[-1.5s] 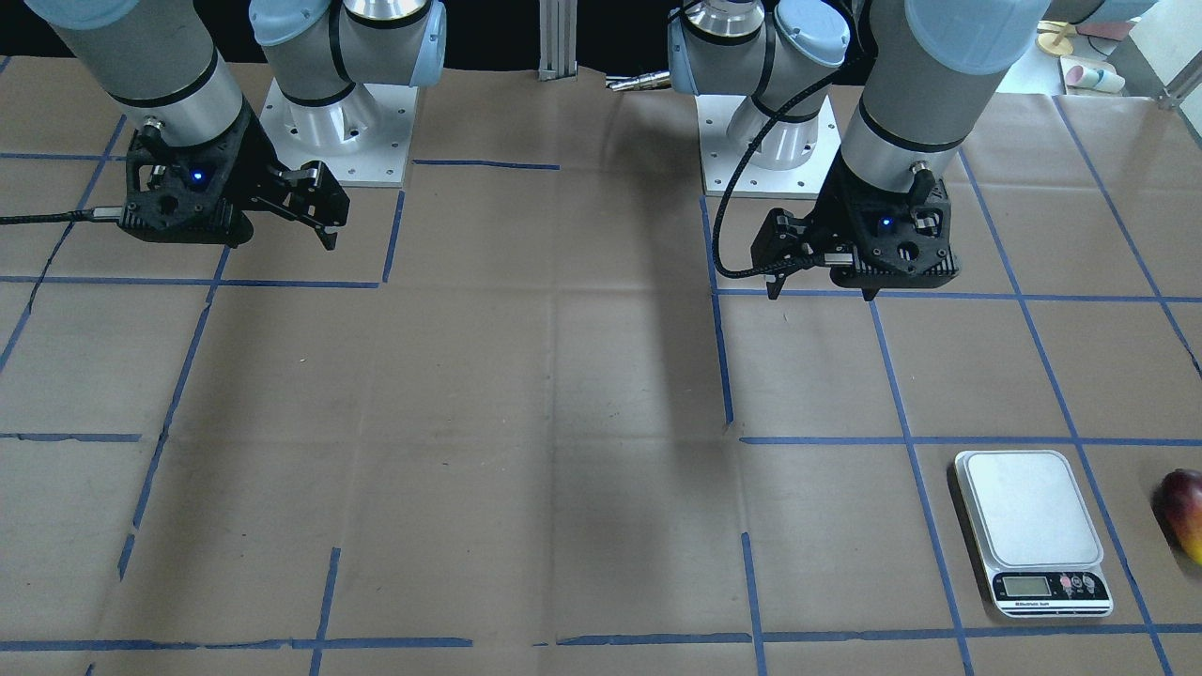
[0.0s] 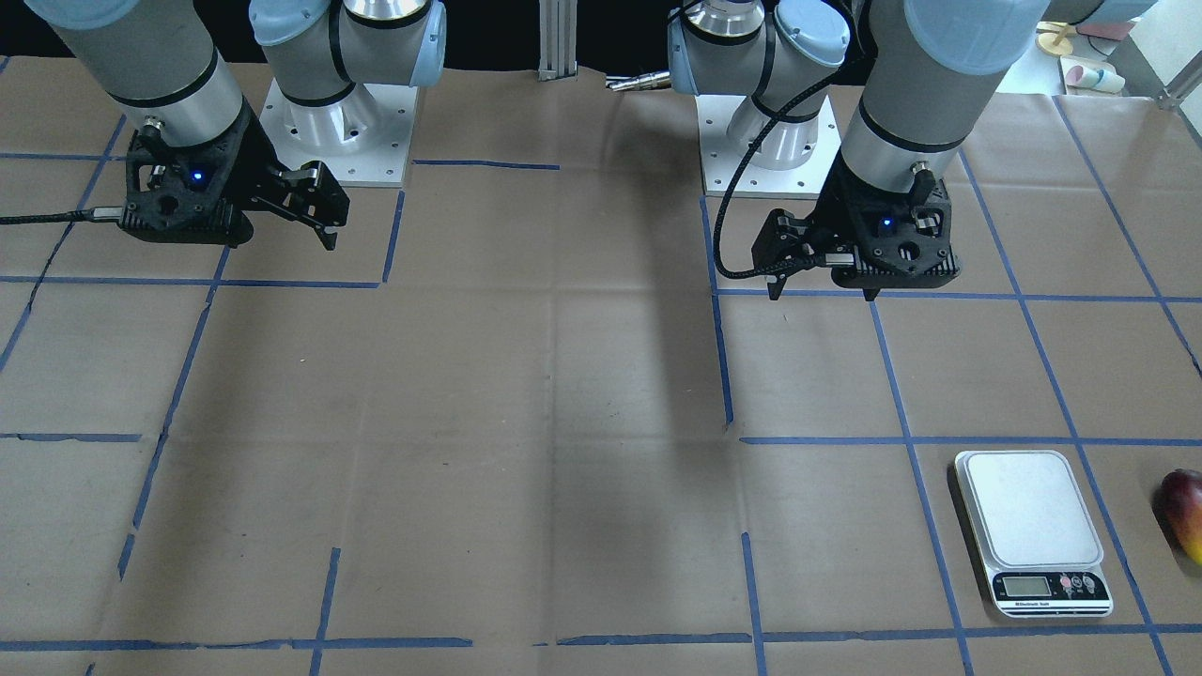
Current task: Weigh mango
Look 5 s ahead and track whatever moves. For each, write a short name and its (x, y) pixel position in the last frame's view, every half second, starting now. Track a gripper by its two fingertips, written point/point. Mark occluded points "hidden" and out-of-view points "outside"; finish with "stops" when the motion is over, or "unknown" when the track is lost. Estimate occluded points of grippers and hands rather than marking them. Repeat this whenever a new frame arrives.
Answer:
red-yellow mango: (1187, 515) (1187, 515) (1187, 515) (1187, 515) (1187, 515) (1187, 515) (1189, 515) (1192, 515) (1196, 515) (1150, 510) (1099, 505)
robot's left gripper: (863, 294)/(777, 293) (916, 299)/(831, 300) (1076, 328)/(994, 331) (1188, 382)/(1118, 390) outside/(1200, 482) outside/(1195, 511) outside/(1176, 514) outside/(1171, 517) outside/(1175, 518) (1136, 513)/(1093, 508) (1067, 497)/(1025, 489)

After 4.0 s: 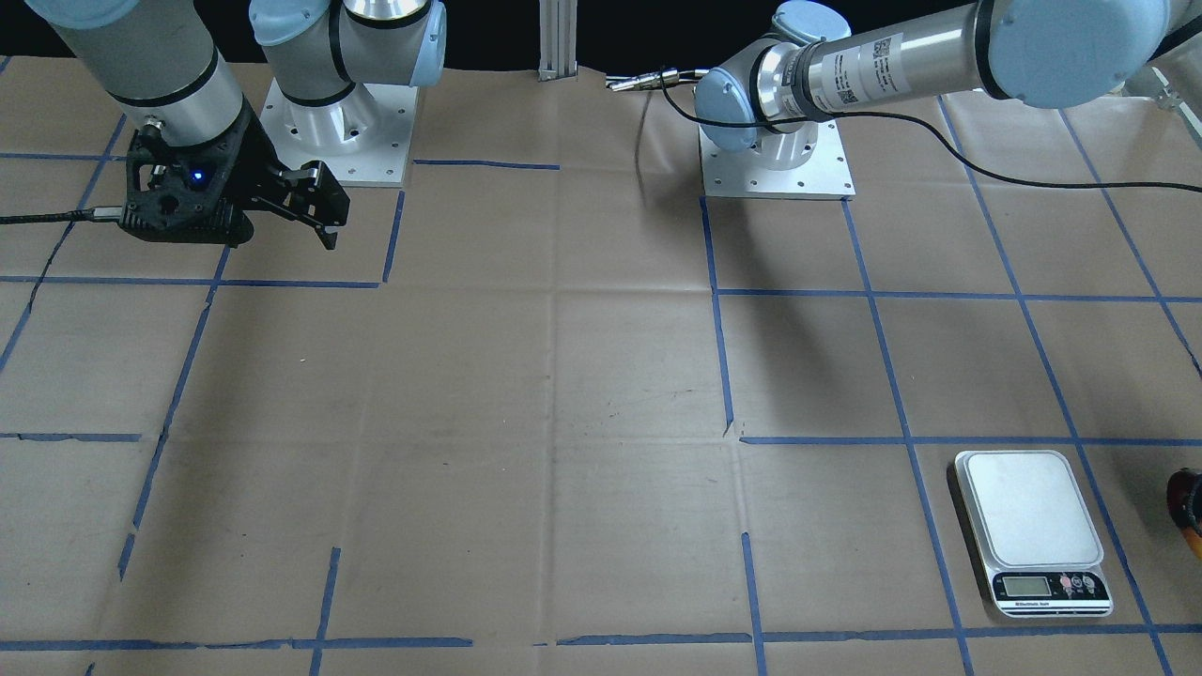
red-yellow mango: (1196, 515) (1146, 510) (1095, 505) (1055, 501) stops
robot's left gripper: outside/(1174, 519) (1125, 511)/(1083, 506) (1067, 497)/(1024, 489) (1077, 502)/(1024, 493) (1115, 490)/(1044, 481) (1019, 426)/(935, 422) (891, 340)/(804, 342) (865, 304)/(781, 304) (855, 284)/(770, 278) stops

